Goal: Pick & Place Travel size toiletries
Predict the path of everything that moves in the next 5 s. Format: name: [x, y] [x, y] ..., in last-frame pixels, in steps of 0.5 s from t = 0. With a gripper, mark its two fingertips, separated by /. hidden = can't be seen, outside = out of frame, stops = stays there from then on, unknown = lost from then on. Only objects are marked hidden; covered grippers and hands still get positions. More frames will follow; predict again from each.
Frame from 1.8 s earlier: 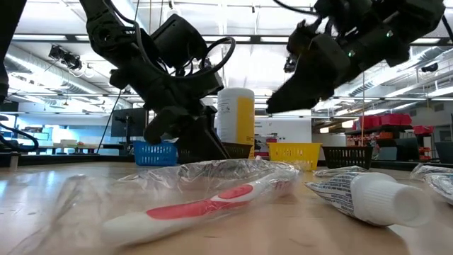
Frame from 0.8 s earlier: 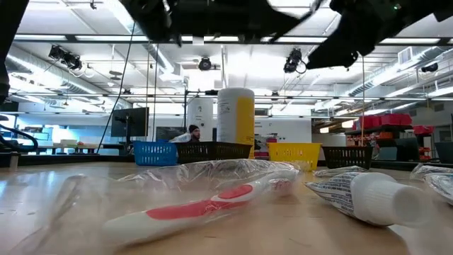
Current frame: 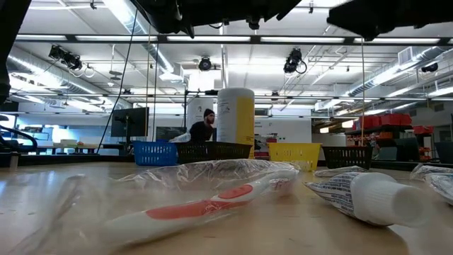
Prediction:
dark disposable razor: hidden hidden hidden hidden hidden [302, 74] [316, 100] [337, 135] [345, 142] hidden hidden
robot's left gripper: outside outside outside outside outside [288, 40]/[294, 38] [259, 82]/[266, 83] [261, 83]/[268, 84] stops
robot's right gripper: [330, 13]/[327, 20] outside outside outside outside [295, 28]/[295, 30] [329, 85]/[332, 85] [330, 124]/[332, 124] [340, 131]/[344, 132] [346, 135]/[353, 135] [314, 115]/[318, 119]

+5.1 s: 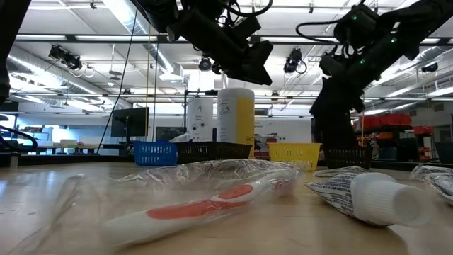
robot's left gripper: [263, 82]/[270, 83] [266, 75]/[274, 75] [266, 75]/[274, 75] [266, 75]/[274, 74] [266, 75]/[274, 74] [266, 75]/[274, 74] [266, 75]/[274, 74] [266, 75]/[274, 74] [275, 70]/[283, 67] [243, 107]/[247, 105] [256, 79]/[261, 64]
robot's right gripper: [312, 113]/[316, 117] [296, 94]/[297, 99] [277, 95]/[278, 99] [276, 97]/[277, 101] [276, 96]/[277, 101] [276, 96]/[277, 101] [277, 96]/[278, 101] [281, 104]/[282, 108] [279, 92]/[277, 98] [282, 96]/[281, 104] [286, 97]/[285, 107]

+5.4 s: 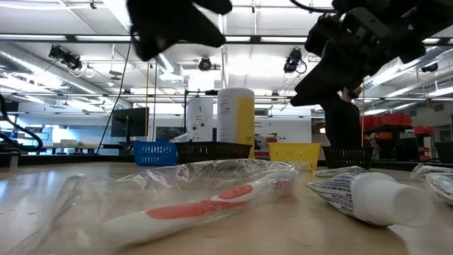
wrapped red and white toothbrush: [197, 205] [197, 205] [192, 191] [165, 134] [161, 99] [171, 108] [166, 128] [160, 139] stops
small clear plastic packet: [341, 171] [341, 171] [341, 171] [341, 171] [341, 171] [341, 171] [341, 171] [341, 171] [341, 171] [341, 171] [330, 165]
robot's left gripper: [226, 39]/[232, 10] [243, 134]/[267, 114] [239, 189]/[256, 191] [211, 161]/[213, 162] [178, 87]/[181, 87] [178, 105]/[181, 106] [175, 127]/[178, 128] [164, 140]/[169, 143] [163, 126]/[173, 132] [164, 100]/[175, 104] [172, 98]/[181, 99]
robot's right gripper: [298, 91]/[293, 102] [305, 97]/[299, 107] [297, 138]/[293, 143] [294, 139]/[290, 144] [292, 137]/[289, 142] [289, 132]/[285, 138] [280, 134]/[278, 138] [277, 135]/[277, 140] [277, 135]/[276, 139] [323, 139]/[319, 140] [352, 167]/[347, 165]

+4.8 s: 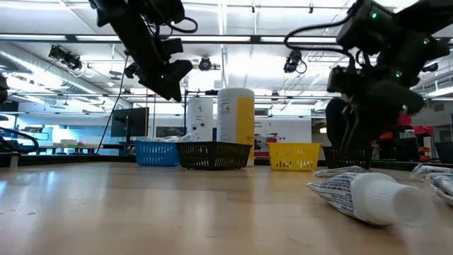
small clear plastic packet: [341, 171] [314, 155] [282, 130] [270, 114] [266, 105] [265, 104] [265, 105] [265, 105] [258, 109] [227, 127] [214, 140]
robot's left gripper: [170, 99]/[179, 101] [180, 95]/[189, 96] [219, 69]/[222, 63] [247, 91]/[249, 84] [258, 104]/[258, 102] [264, 93]/[264, 92] [260, 101]/[259, 100] [260, 100]/[259, 100] [257, 105]/[257, 105] [219, 131]/[222, 132] [213, 136]/[219, 137]
robot's right gripper: [347, 153]/[343, 153] [351, 177]/[347, 174] [290, 133]/[289, 133] [277, 118]/[276, 119] [272, 109]/[271, 110] [270, 106]/[270, 107] [272, 109]/[271, 111] [270, 107]/[270, 109] [271, 109]/[270, 111] [284, 132]/[286, 133] [281, 128]/[283, 129]

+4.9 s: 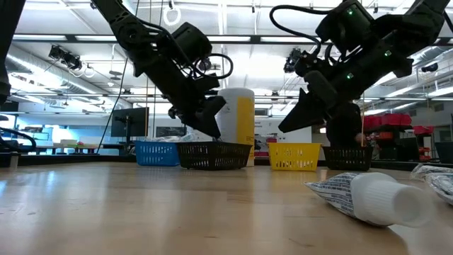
small white toothpaste tube: hidden hidden hidden hidden hidden hidden [4, 172] [4, 172] [39, 166] [97, 155] [155, 144]
robot's left gripper: [214, 135]/[219, 136] [214, 131]/[221, 133] [229, 120]/[236, 118] [238, 114]/[244, 110] [228, 97]/[227, 87] [93, 155]/[65, 149] outside [26, 105]/[13, 87] outside [9, 169]/[13, 166] [151, 138]/[156, 135]
robot's right gripper: [281, 128]/[284, 130] [280, 127]/[283, 129] [280, 127]/[283, 129] [280, 127]/[283, 129] [280, 127]/[283, 129] [280, 127]/[283, 129] [280, 127]/[282, 129] [276, 121]/[279, 123] [268, 106]/[272, 109] [263, 95]/[265, 100] [276, 87]/[272, 98]

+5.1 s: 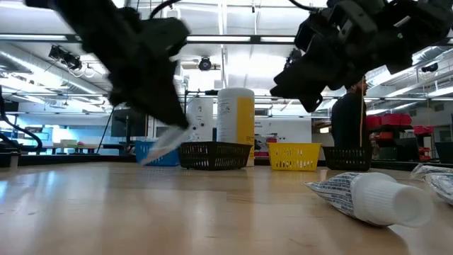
small white toothpaste tube: [167, 142] [226, 104] [261, 73] [262, 84] hidden hidden hidden hidden hidden hidden hidden
robot's left gripper: [175, 129]/[180, 127] [260, 57]/[265, 51] [262, 59]/[267, 55] [261, 71]/[266, 66] [250, 89]/[259, 84] [242, 97]/[251, 95] [241, 99]/[250, 96] [246, 100]/[254, 96] stops
robot's right gripper: [277, 82]/[273, 93] [271, 59]/[268, 74] [259, 63]/[261, 75] [259, 79]/[260, 83] [266, 103]/[268, 106] [299, 140]/[302, 140] [294, 143]/[301, 144] [270, 109]/[272, 116] [306, 108]/[300, 118] outside outside

